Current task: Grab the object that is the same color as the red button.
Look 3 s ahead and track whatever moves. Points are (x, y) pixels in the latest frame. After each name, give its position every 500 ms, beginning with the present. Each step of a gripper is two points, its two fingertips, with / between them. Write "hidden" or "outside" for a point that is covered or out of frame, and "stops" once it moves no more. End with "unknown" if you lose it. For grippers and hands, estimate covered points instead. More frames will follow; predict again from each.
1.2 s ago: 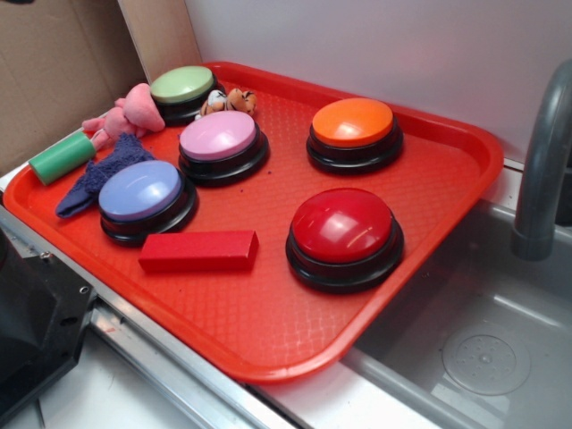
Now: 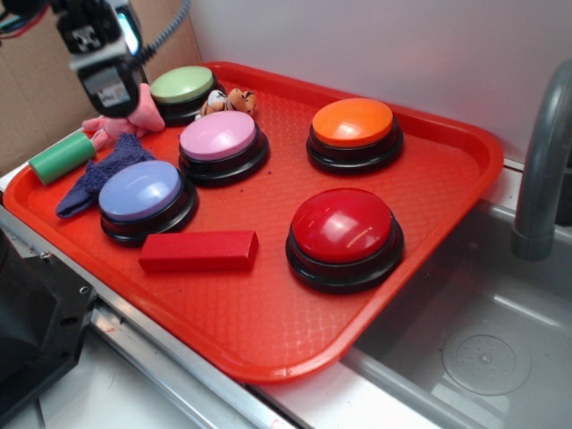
red rectangular block: (198, 251) (198, 251) (198, 251) (198, 251) (204, 249) (192, 224) (160, 161)
robot's right gripper: (137, 54)/(140, 93) (198, 123)/(186, 176) (230, 204)/(214, 258) (244, 226)/(233, 279) (255, 235)/(249, 274) (240, 236)/(239, 274) (206, 143)/(220, 168)

